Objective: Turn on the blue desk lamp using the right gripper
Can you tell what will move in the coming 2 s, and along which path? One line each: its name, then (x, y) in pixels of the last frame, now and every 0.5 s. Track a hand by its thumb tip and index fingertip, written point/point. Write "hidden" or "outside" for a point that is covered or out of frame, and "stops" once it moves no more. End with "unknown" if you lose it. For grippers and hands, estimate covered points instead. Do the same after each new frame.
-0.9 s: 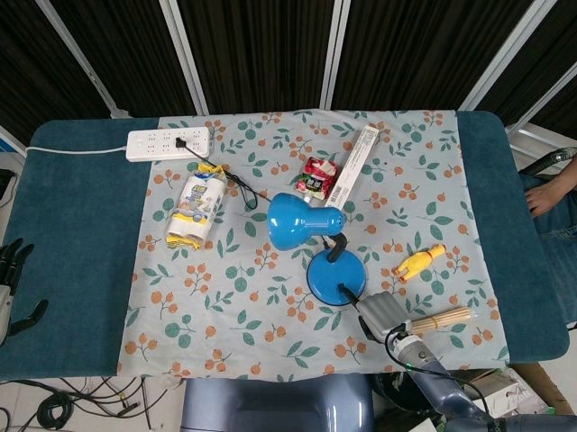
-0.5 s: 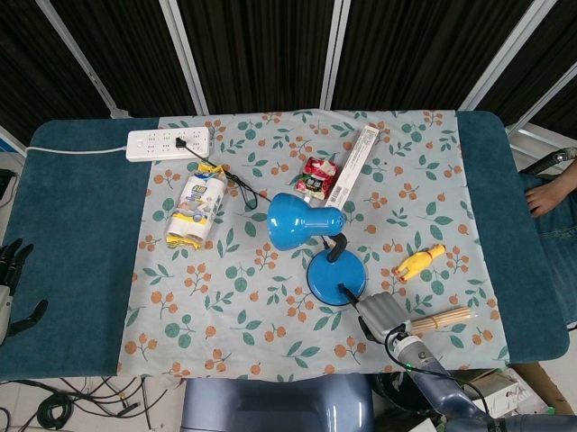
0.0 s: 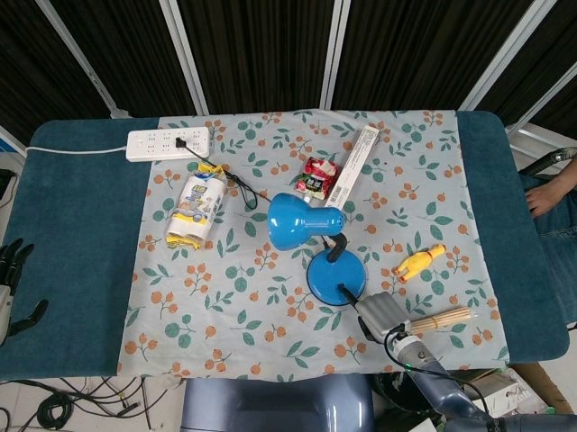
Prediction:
right robot hand: (360, 318)/(339, 285) (360, 319)/(339, 286) (360, 319)/(340, 288) (380, 304)/(363, 266) (439, 305)/(431, 253)

